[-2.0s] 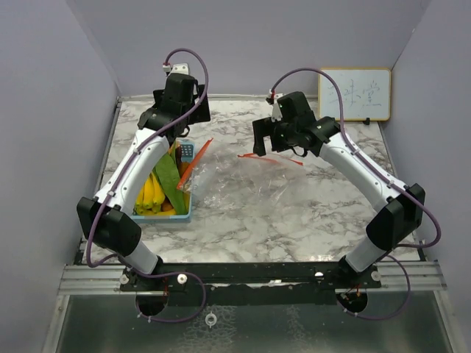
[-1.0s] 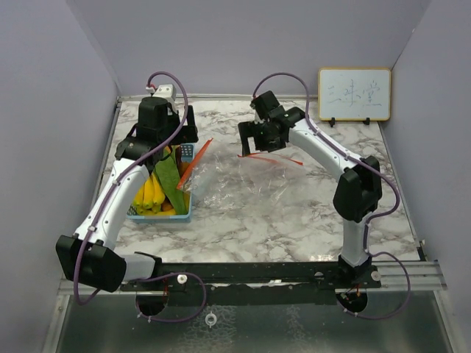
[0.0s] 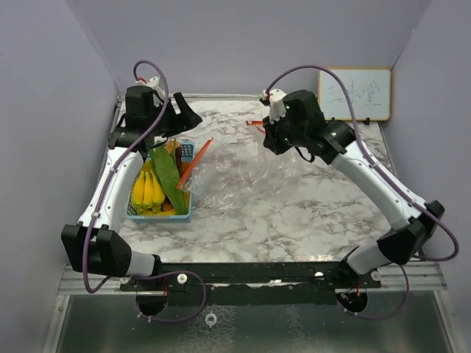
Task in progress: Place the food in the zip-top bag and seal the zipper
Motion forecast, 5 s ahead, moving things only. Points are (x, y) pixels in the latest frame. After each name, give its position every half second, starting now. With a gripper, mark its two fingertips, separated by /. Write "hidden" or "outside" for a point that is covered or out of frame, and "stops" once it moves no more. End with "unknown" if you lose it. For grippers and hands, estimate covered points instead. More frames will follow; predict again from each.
clear zip-top bag with orange zipper: (274, 158) (261, 161) (261, 166) (271, 158) (264, 153) (246, 144) (247, 144) (239, 134) (240, 138) (247, 136) (249, 136)
clear zip-top bag with orange zipper: (213, 176) (213, 176) (213, 176) (213, 176) (213, 176) (220, 179) (239, 187) stops
robot's left gripper: (184, 125)/(202, 119) (218, 127)/(225, 114) (237, 144)/(242, 129) (252, 149)/(254, 140) (254, 145)/(254, 145) (239, 138)/(240, 138) (238, 137)/(238, 137) (232, 133)/(232, 133) (228, 140)/(228, 140) (213, 134)/(218, 133) (226, 130)/(236, 126)
robot's right gripper: (263, 145)/(264, 144) (253, 149)/(254, 148) (253, 151)/(254, 150) (262, 140)/(263, 139) (274, 136)/(276, 133) (266, 130)/(287, 115) (239, 124)/(262, 118) (245, 133)/(266, 129) (262, 135)/(263, 135) (274, 130)/(276, 129) (261, 127)/(263, 127)

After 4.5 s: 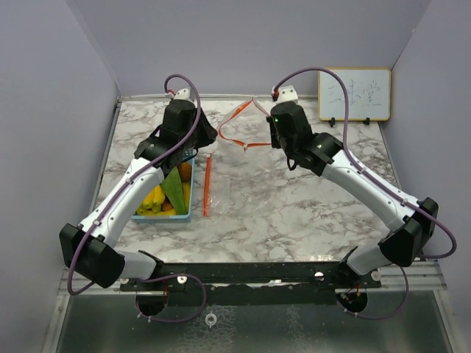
clear zip-top bag with orange zipper: (247, 136) (249, 136) (251, 136) (252, 136) (251, 136) (248, 136) (241, 138) (215, 132) (191, 80) (140, 74) (114, 72)
robot's left gripper: (212, 133)/(216, 132) (225, 130)/(236, 126) (226, 124)/(235, 120) (237, 129)/(248, 123) (239, 135)/(248, 130) (238, 141)/(239, 140) (212, 140)/(213, 140) (204, 139)/(204, 139) (178, 99)/(178, 99) (140, 99)/(140, 99) (125, 100)/(125, 100)
robot's right gripper: (276, 130)/(278, 130) (261, 127)/(263, 127) (261, 129)/(262, 129) (258, 128)/(259, 127) (256, 126)/(258, 125) (255, 126)/(257, 125) (269, 127)/(270, 127) (245, 134)/(265, 127) (241, 145)/(258, 139) (199, 163)/(214, 159) (188, 178)/(201, 174)

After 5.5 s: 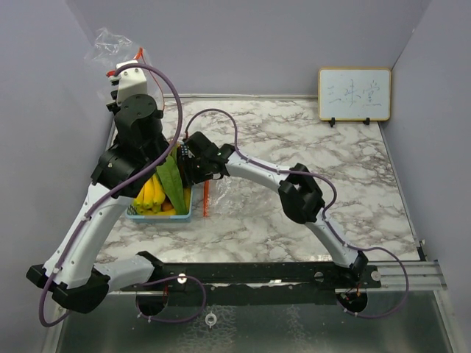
clear zip-top bag with orange zipper: (124, 68) (116, 68) (110, 70) (127, 68) (154, 64) (160, 65) (157, 70) (168, 85) (193, 125) (207, 141) (215, 149)
clear zip-top bag with orange zipper: (239, 187) (248, 185) (248, 185) (248, 185) (248, 185) (244, 185) (226, 185) (206, 185) stops
blue plastic basket: (163, 182) (169, 193) (189, 173) (263, 144) (316, 141) (321, 162) (299, 172) (286, 174) stops
green leafy vegetable: (168, 176) (176, 182) (194, 159) (273, 136) (328, 136) (330, 155) (308, 165) (295, 167) (297, 169) stops
yellow banana bunch: (148, 188) (162, 205) (179, 187) (249, 154) (300, 147) (306, 167) (285, 179) (272, 180) stops
purple eggplant: hidden (155, 179) hidden (273, 112) (310, 115) (314, 137) (289, 148) (276, 149) stops
dark red and orange meat slab: hidden hidden hidden (287, 129) (322, 134) (327, 153) (302, 165) (288, 165) stops
round brown fruit: hidden (181, 168) (199, 146) (284, 126) (343, 126) (345, 146) (320, 156) (304, 157) hidden hidden hidden
single yellow banana: (184, 197) hidden hidden hidden (340, 158) (344, 176) (331, 185) hidden hidden hidden hidden
single yellow banana: (163, 212) (187, 218) (206, 202) (270, 178) (317, 175) (322, 192) (303, 203) (289, 203) stops
robot's left gripper: (121, 103)/(121, 103) (114, 102)/(114, 102) (114, 96)/(115, 96) (132, 88)/(133, 88) (151, 85)/(151, 85) (154, 87)/(155, 87) (155, 90)/(156, 90) (160, 98)/(161, 98) (182, 129)/(183, 129) (197, 144)/(197, 144) (207, 150)/(207, 150)
robot's right gripper: (186, 185)/(195, 182) (192, 181)/(193, 181) (212, 158)/(214, 157) (299, 137)/(301, 138) (351, 145)/(353, 145) (354, 159)/(356, 159) (313, 171)/(314, 171) (309, 156)/(323, 158) (285, 151)/(300, 150) (263, 156)/(279, 155) (281, 166)/(306, 164)

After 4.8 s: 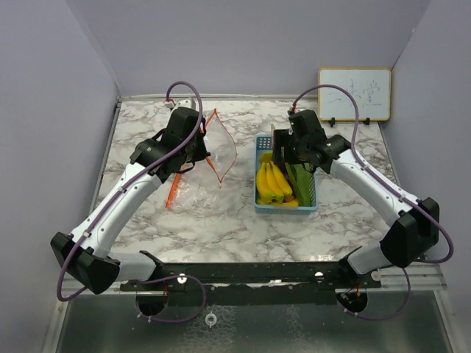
clear zip-top bag with orange zipper: (214, 149) (217, 149) (220, 149) (229, 145) (237, 148) (239, 154) (237, 161) (229, 166) (233, 169) (240, 170) (247, 170)
green leafy vegetable: (299, 169) (299, 168) (300, 167) (284, 113) (261, 87) (250, 108) (246, 134) (237, 142) (241, 149) (248, 154) (254, 158)
robot's left gripper: (204, 150)/(205, 150) (211, 150)/(212, 150) (215, 150)/(215, 150) (225, 142)/(225, 142) (236, 142)/(236, 142) (235, 140)/(236, 140) (237, 136)/(237, 136) (240, 134)/(240, 134) (237, 140)/(237, 140) (232, 144)/(232, 144) (247, 135)/(247, 135)
robot's right gripper: (273, 158)/(293, 157) (283, 173)/(308, 169) (299, 170)/(301, 169) (287, 108)/(290, 107) (260, 92)/(262, 91) (245, 124)/(247, 124) (247, 142)/(249, 142) (238, 151)/(240, 151) (232, 165)/(234, 164) (244, 157)/(246, 156) (252, 167)/(254, 167)

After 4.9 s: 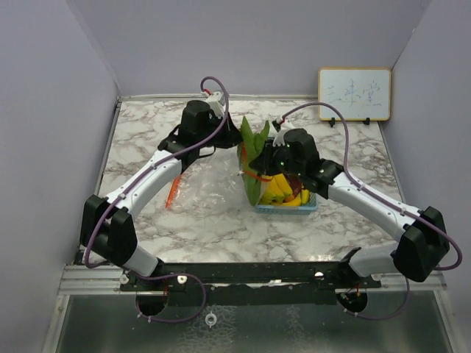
clear zip-top bag with orange zipper: (247, 171) (247, 164) (247, 158) (250, 162) (251, 163) (243, 153) (224, 132) (226, 134) (229, 156) (230, 155) (232, 153)
green leafy vegetable: (254, 159) (252, 155) (251, 152) (251, 158) (253, 159) (240, 151) (214, 131) (222, 134) (226, 156) (225, 151) (229, 147)
robot's left gripper: (245, 137)/(245, 137) (261, 133)/(261, 133) (259, 133)/(259, 133) (258, 137)/(258, 137) (258, 137)/(258, 137) (241, 136)/(241, 136) (201, 106)/(202, 106) (206, 117)/(206, 117) (211, 123)/(211, 123) (220, 117)/(220, 117) (224, 123)/(224, 123)
robot's right gripper: (251, 164)/(253, 164) (242, 163)/(244, 163) (241, 162)/(260, 158) (267, 155)/(286, 153) (265, 174)/(279, 174) (265, 150)/(266, 150) (247, 122)/(249, 122) (244, 101)/(246, 101) (247, 141)/(262, 139) (278, 138)/(299, 137) (279, 144)/(295, 143)

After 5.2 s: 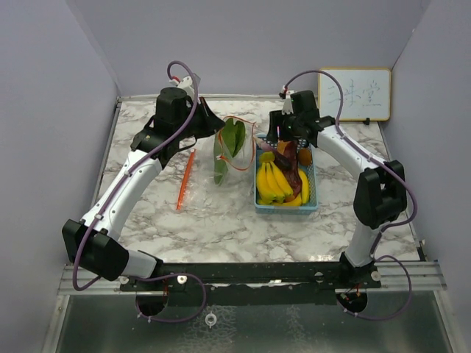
clear zip-top bag with orange zipper: (232, 153) (232, 155) (231, 156) (232, 158) (234, 162) stops
green leafy vegetable: (229, 147) (229, 150) (227, 151) (227, 154) (228, 158) (230, 157) (230, 157) (230, 157) stops
purple eggplant: (274, 154) (274, 154) (276, 135) (261, 128) (241, 137) (246, 148) (248, 154) (248, 155) (247, 157) stops
dark red and orange meat slab: (288, 165) (288, 165) (288, 165) (288, 165) (288, 165) (288, 165) (288, 165) (287, 163) (284, 160) (285, 145) (283, 112)
round brown fruit: (304, 157) (304, 157) (304, 157) hidden hidden hidden (304, 157) hidden hidden (275, 158) (273, 158)
robot's left gripper: (224, 123)/(224, 123) (224, 123)/(224, 123) (223, 123)/(223, 123) (228, 126)/(229, 126) (232, 128)/(232, 128) (232, 129)/(233, 128) (232, 129)/(233, 128) (233, 129)/(233, 129) (234, 131)/(234, 131) stops
robot's right gripper: (268, 138)/(281, 136) (259, 150)/(270, 148) (266, 136)/(270, 135) (255, 115)/(260, 114) (235, 119)/(241, 118) (242, 134)/(263, 131) (292, 121)/(313, 123) (283, 146)/(302, 146) (278, 144)/(283, 144) (288, 122)/(289, 122) (295, 90)/(297, 90)

